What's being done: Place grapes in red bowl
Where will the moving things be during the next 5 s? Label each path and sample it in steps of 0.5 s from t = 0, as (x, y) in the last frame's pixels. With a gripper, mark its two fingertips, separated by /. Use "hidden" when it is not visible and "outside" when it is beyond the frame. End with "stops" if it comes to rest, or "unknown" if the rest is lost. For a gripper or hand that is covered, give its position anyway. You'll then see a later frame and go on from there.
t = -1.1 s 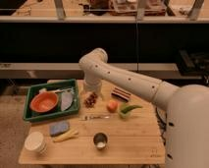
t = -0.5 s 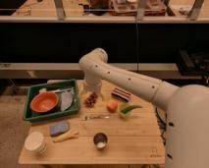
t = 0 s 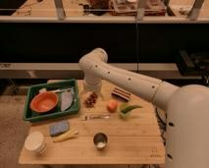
bunch of purple grapes: (91, 99) (91, 99) (91, 99) (91, 99) (91, 99) (91, 99) (91, 99) (91, 100) (89, 100) (86, 99) (71, 94)
robot's right gripper: (100, 99)/(78, 97) (100, 99)/(78, 97) (100, 99)/(78, 97) (101, 95)/(79, 93) (100, 91)/(80, 89) (99, 92)/(80, 91) (99, 97)/(81, 95) (97, 99)/(84, 97) (90, 99)/(87, 98) (88, 94)/(86, 93) (80, 81)/(77, 81)

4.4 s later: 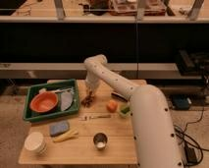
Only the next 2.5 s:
bunch of purple grapes: (88, 99) (74, 95) (59, 91) (48, 89) (50, 96) (51, 100)
robot's right gripper: (89, 95)/(87, 95) (82, 84)/(80, 83) (62, 78)/(60, 78) (44, 85)/(41, 85) (44, 92)/(39, 93) (51, 94)/(32, 99)

